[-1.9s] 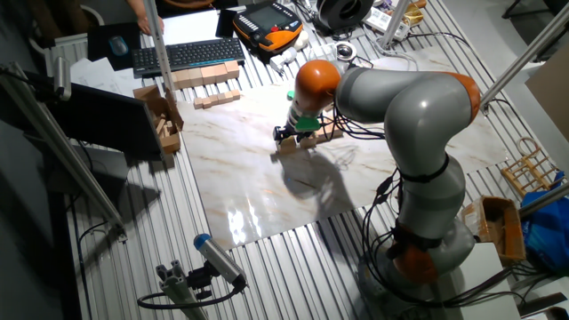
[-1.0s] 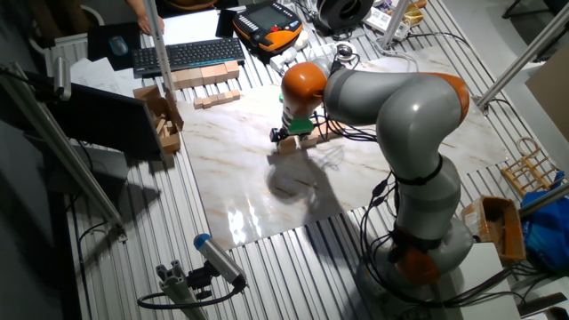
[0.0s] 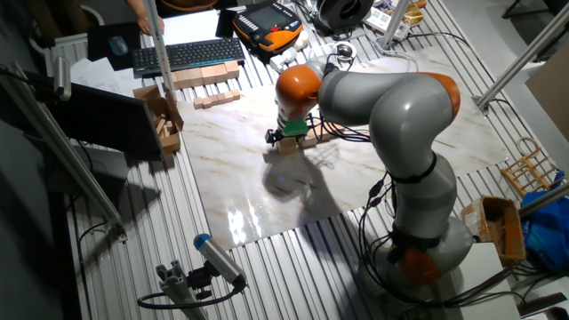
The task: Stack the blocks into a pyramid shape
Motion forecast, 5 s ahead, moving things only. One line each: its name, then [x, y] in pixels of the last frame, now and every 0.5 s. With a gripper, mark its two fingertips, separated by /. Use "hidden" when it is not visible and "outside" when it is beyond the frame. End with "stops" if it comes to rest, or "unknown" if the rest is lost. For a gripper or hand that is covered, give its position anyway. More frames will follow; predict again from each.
wooden cube: [287, 145] [288, 144] [288, 143] [299, 134] [311, 124] [324, 120] [333, 120] stops
gripper: [273, 144]/[295, 140] [276, 145]/[292, 141] [279, 144]/[293, 140] [288, 137]/[303, 133] [301, 122]/[316, 119] [312, 120]/[326, 117] [323, 120]/[337, 116] stops

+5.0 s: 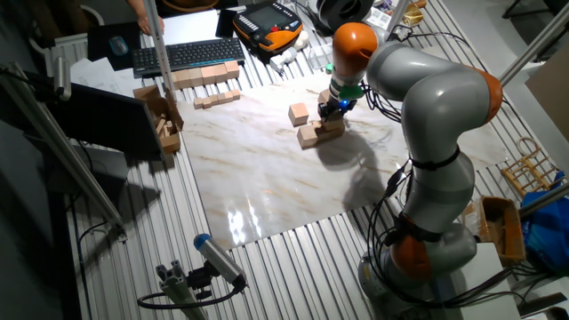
gripper: [324, 120]/[338, 117] [323, 120]/[339, 116] [317, 115]/[334, 111] [301, 110]/[323, 106] [295, 107]/[315, 102] [293, 107]/[313, 102] [291, 107]/[312, 103] stops

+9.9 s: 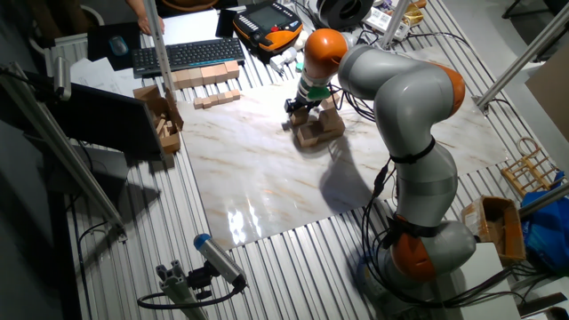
wooden cube: [299, 114] [299, 114] [299, 114] [298, 114] [298, 115] [304, 115] [309, 116] [311, 119] [314, 121] stops
gripper: [289, 115]/[305, 112] [289, 115]/[305, 112] [289, 115]/[305, 112] [291, 115]/[304, 112] [291, 115]/[303, 112] [294, 114]/[307, 111] [302, 115]/[315, 112] [305, 117]/[318, 113] [306, 121]/[319, 116] stops

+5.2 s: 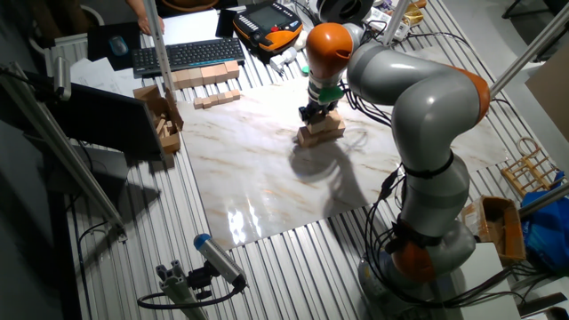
gripper: [307, 123]/[320, 118] [307, 123]/[320, 119] [307, 124]/[320, 119] [308, 124]/[321, 119] [307, 124]/[321, 119] [306, 123]/[323, 117] [309, 115]/[326, 109] [313, 107]/[333, 101] stops

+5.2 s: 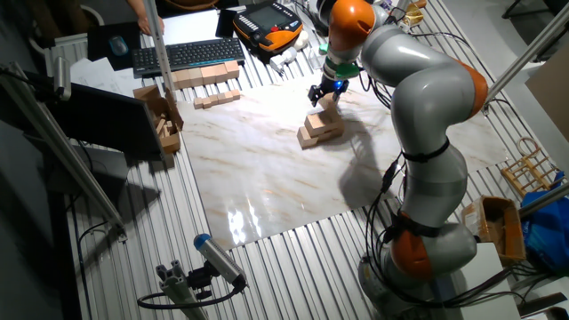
gripper: [314, 105]/[331, 101] [319, 96]/[337, 91] [319, 96]/[337, 89] [318, 98]/[335, 89] [319, 98]/[335, 90] [320, 99]/[334, 92] [321, 100]/[333, 93] [323, 98]/[334, 93] [326, 100]/[338, 96] [328, 91]/[340, 89] [326, 91]/[338, 89]

